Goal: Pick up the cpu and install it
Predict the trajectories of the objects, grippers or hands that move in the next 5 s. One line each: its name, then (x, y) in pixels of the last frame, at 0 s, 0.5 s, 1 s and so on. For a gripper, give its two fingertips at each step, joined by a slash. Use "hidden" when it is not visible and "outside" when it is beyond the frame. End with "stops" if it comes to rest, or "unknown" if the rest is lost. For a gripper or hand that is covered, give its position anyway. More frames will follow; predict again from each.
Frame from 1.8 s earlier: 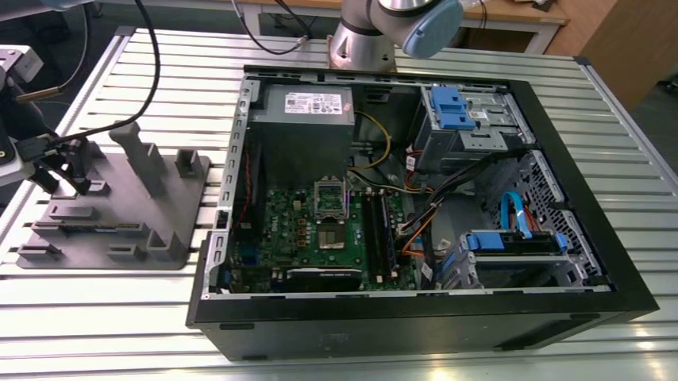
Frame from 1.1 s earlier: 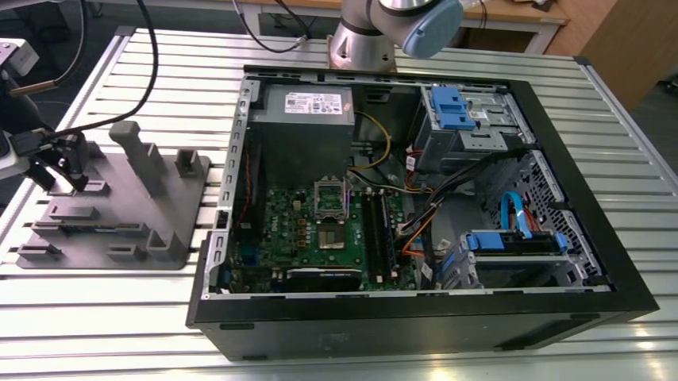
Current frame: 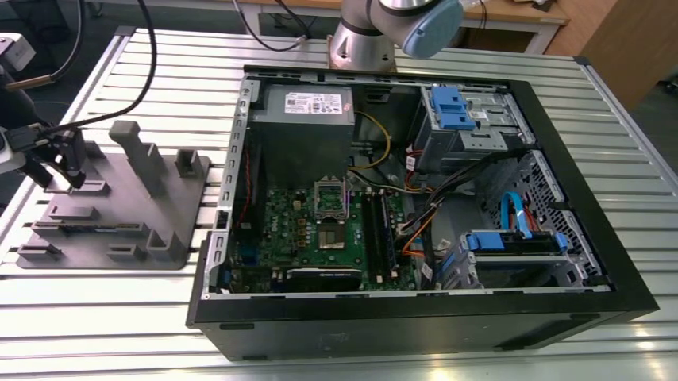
square silver CPU chip: (59, 183) (55, 179) (50, 174) (46, 169) (41, 165) (37, 161) (33, 157) (29, 152) (23, 147) (18, 142) (17, 141)
gripper: (82, 198)/(55, 199) (78, 194)/(51, 195) (74, 189)/(46, 190) (70, 185)/(41, 185) (65, 180)/(36, 180) (61, 175)/(31, 175) (57, 170)/(26, 171) (55, 169)/(25, 169) (51, 164)/(20, 164) (46, 158)/(14, 159) (45, 157)/(13, 158)

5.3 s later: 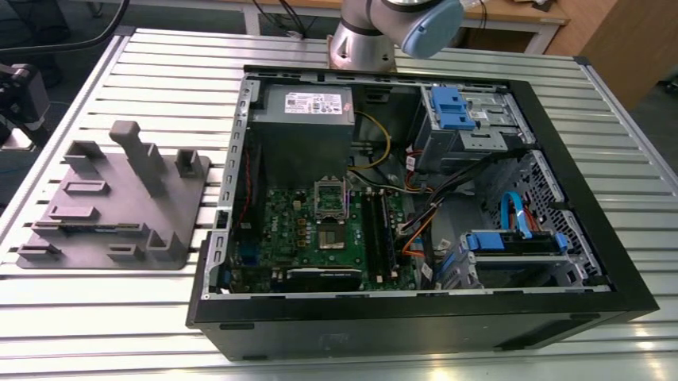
square silver CPU chip: (17, 141) (14, 137) (11, 133) (5, 127) hidden hidden hidden hidden hidden hidden hidden
gripper: (45, 157)/(13, 158) (44, 157)/(12, 157) (38, 150)/(6, 151) (33, 144)/outside (31, 142)/outside (31, 142)/outside (26, 136)/outside (15, 125)/outside (8, 117)/outside stops

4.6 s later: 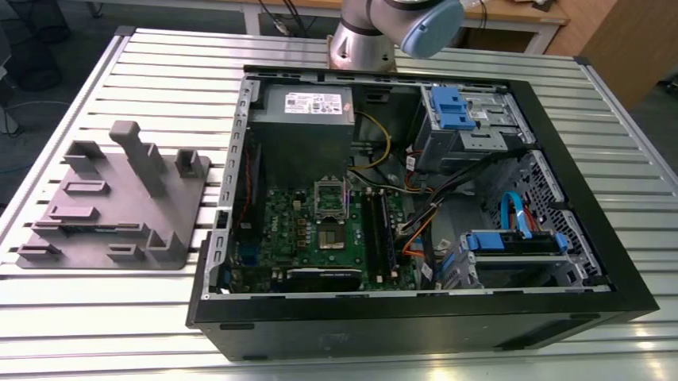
square silver CPU chip: hidden hidden hidden hidden (23, 99) (38, 100) (56, 101) (74, 102) (92, 102) (110, 103) (128, 104)
gripper: (8, 117)/outside (15, 117)/outside (25, 117)/outside (36, 117)/(0, 117) (51, 117)/(16, 118) (68, 117)/(32, 118) (85, 117)/(49, 118) (101, 118)/(66, 118) (117, 118)/(82, 118) (136, 118)/(101, 118) (153, 118)/(118, 119)

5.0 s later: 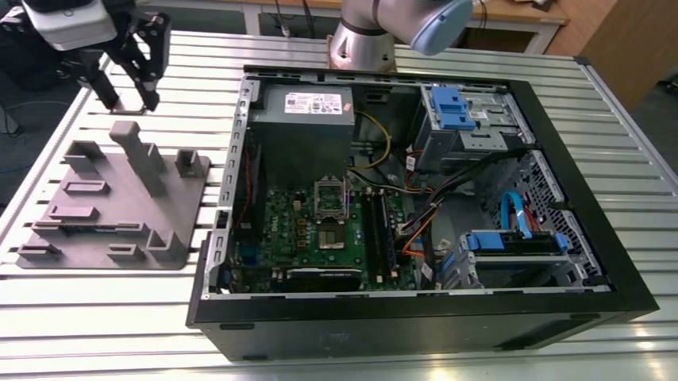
square silver CPU chip: (128, 104) (145, 104) (162, 105) (179, 106) (197, 107) (215, 108) (231, 109) (247, 110) (262, 110) (278, 111) (293, 112)
gripper: (153, 118)/(118, 119) (169, 119)/(135, 119) (185, 119)/(151, 120) (202, 120)/(168, 120) (220, 121)/(186, 121) (237, 121)/(204, 121) (252, 122)/(219, 122) (267, 122)/(233, 122) (281, 123)/(248, 123) (296, 123)/(264, 123) (313, 124)/(280, 124)

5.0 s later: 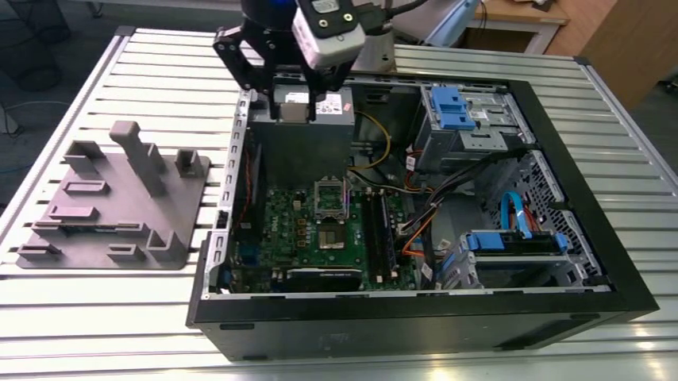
square silver CPU chip: (293, 112) (312, 113) (327, 115) (336, 115) (336, 121) (336, 128) (335, 137) (335, 143) (335, 144) (335, 147) (334, 152)
gripper: (313, 124)/(280, 124) (331, 124)/(299, 125) (348, 125)/(316, 125) (354, 125)/(322, 126) (354, 130)/(322, 130) (354, 139)/(322, 139) (354, 149)/(322, 149) (354, 152)/(322, 152) (354, 152)/(322, 153) (353, 157)/(322, 158) (352, 162)/(322, 163)

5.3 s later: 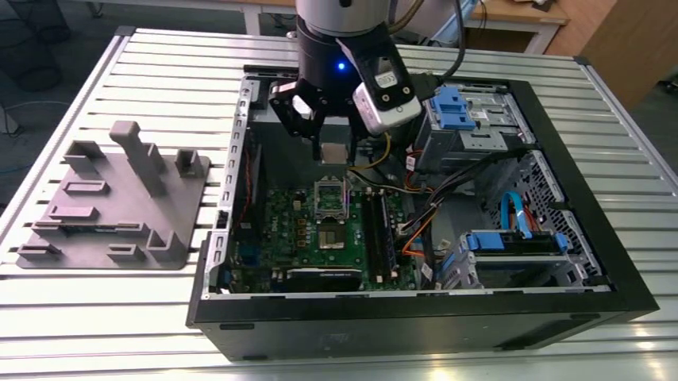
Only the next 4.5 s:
square silver CPU chip: (334, 153) (334, 156) (334, 157) (334, 159) (334, 161) (334, 163) (334, 165) (333, 169) (333, 173) (333, 176)
gripper: (352, 163)/(322, 163) (352, 165)/(322, 166) (352, 165)/(322, 166) (352, 167)/(322, 168) (352, 171)/(322, 172) (351, 173)/(322, 173) (351, 173)/(322, 174) (351, 175)/(322, 175) (351, 178)/(322, 178) (351, 184)/(321, 184)

